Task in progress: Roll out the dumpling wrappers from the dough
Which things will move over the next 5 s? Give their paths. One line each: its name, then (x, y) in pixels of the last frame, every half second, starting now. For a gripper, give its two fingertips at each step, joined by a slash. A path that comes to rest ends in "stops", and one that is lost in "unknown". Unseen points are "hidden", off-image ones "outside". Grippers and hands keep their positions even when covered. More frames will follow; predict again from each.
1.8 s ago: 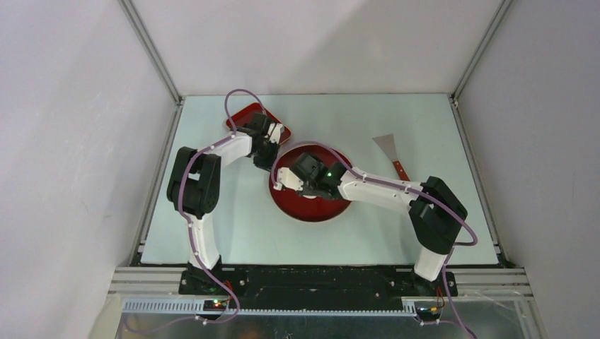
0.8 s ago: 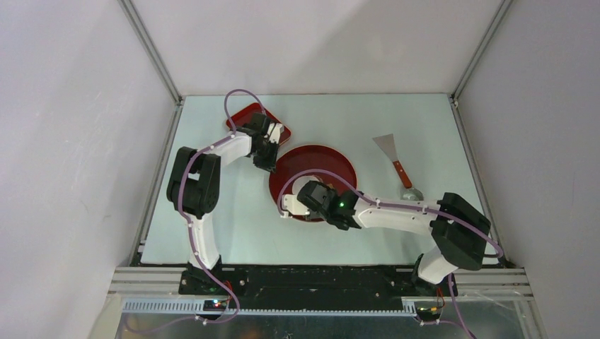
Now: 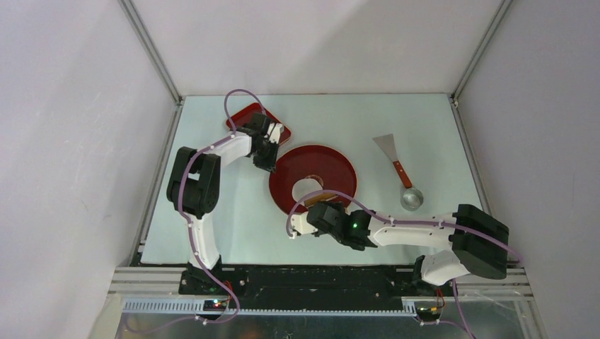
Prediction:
wooden roller: (323, 203) (325, 206) hidden hidden hidden hidden hidden hidden (377, 173) stops
right gripper: (322, 213)/(323, 204) (323, 215)/(325, 206) (327, 207)/(330, 199) (321, 200)/(325, 192) (330, 193)/(334, 185) (344, 186)/(349, 179) (358, 179)/(364, 173) (368, 181)/(376, 172) (377, 183)/(389, 172) (396, 194)/(411, 187) (403, 200)/(418, 195)

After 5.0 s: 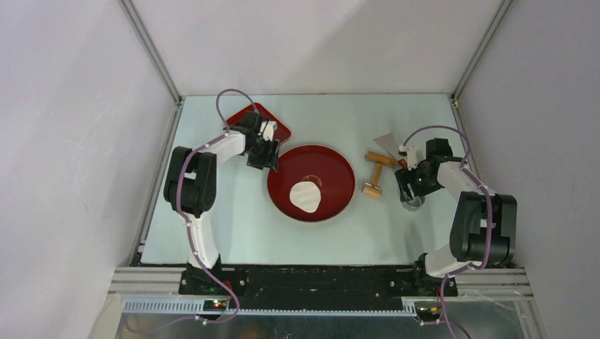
metal ring cutter: (412, 199) (380, 174) (331, 175) (306, 190) stops
right gripper: (404, 200)/(419, 196) (372, 179)/(386, 171) (322, 179)/(338, 175) (296, 191)/(314, 191) stops

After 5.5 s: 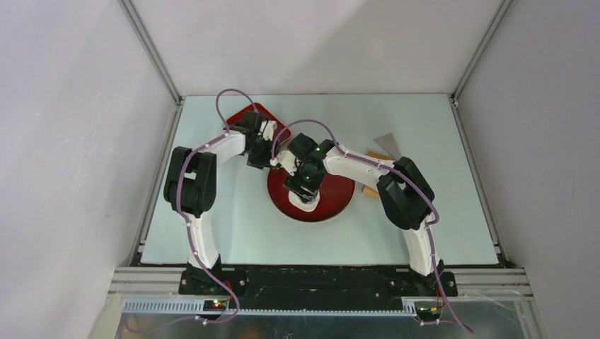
round red plate: (311, 183) (311, 183) (311, 183) (314, 180) (319, 174) stops
white dough: (304, 196) (304, 196) (304, 195) (307, 192) (313, 184) stops
metal ring cutter: (307, 193) (307, 193) (308, 192) (311, 189) (318, 182) stops
left gripper: (260, 169)/(277, 171) (260, 169)/(277, 171) (260, 169)/(277, 171) (260, 168)/(277, 171) (261, 168)/(278, 170) (266, 169)/(278, 169) (272, 169)/(278, 169) stops
right gripper: (298, 195)/(316, 192) (298, 195)/(316, 191) (299, 194)/(316, 189) (302, 191)/(319, 184) (309, 184)/(325, 176) stops

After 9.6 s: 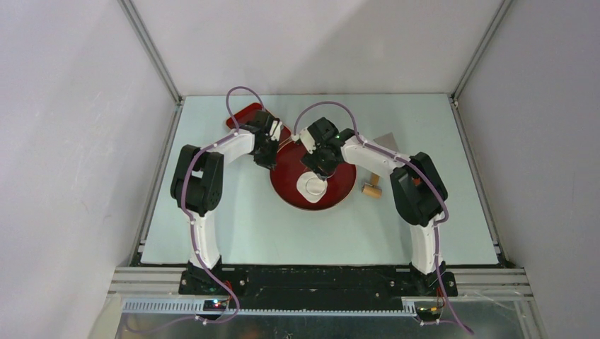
white dough: (311, 187) (312, 187) (313, 186) (313, 184) (314, 181) (316, 179) (320, 174) (323, 172) (321, 173) (316, 176) (309, 180)
metal ring cutter: (324, 169) (325, 171) (324, 171) (322, 171) (321, 171) (320, 170) (326, 165) (329, 159) (324, 154) (316, 154) (309, 160)
right gripper: (317, 174)/(333, 167) (318, 175)/(333, 168) (316, 176)/(332, 169) (314, 175)/(331, 169) (312, 175)/(329, 169) (312, 173)/(329, 168) (318, 169)/(334, 163) (322, 163)/(337, 156) (317, 158)/(333, 151) (308, 157)/(324, 152) (301, 161)/(317, 158)

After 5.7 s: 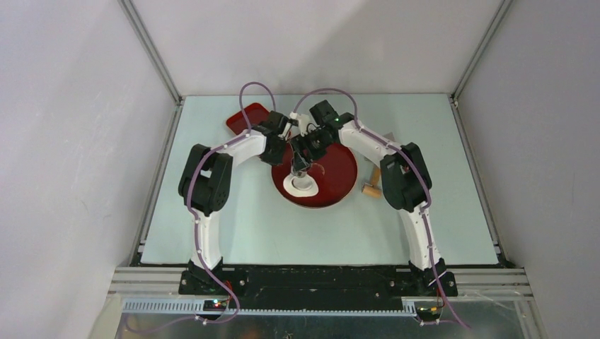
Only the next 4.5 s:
metal ring cutter: (300, 168) (309, 174) (315, 178) (308, 173) (303, 179) (302, 181) (301, 182) (302, 177) (305, 171) (307, 168)
right gripper: (292, 166)/(308, 167) (302, 175)/(318, 172) (308, 180)/(324, 175) (300, 174)/(316, 170) (295, 179)/(312, 177) (294, 181)/(310, 178) (293, 182)/(309, 179) (294, 177)/(310, 174) (297, 172)/(313, 169) (300, 169)/(316, 165)

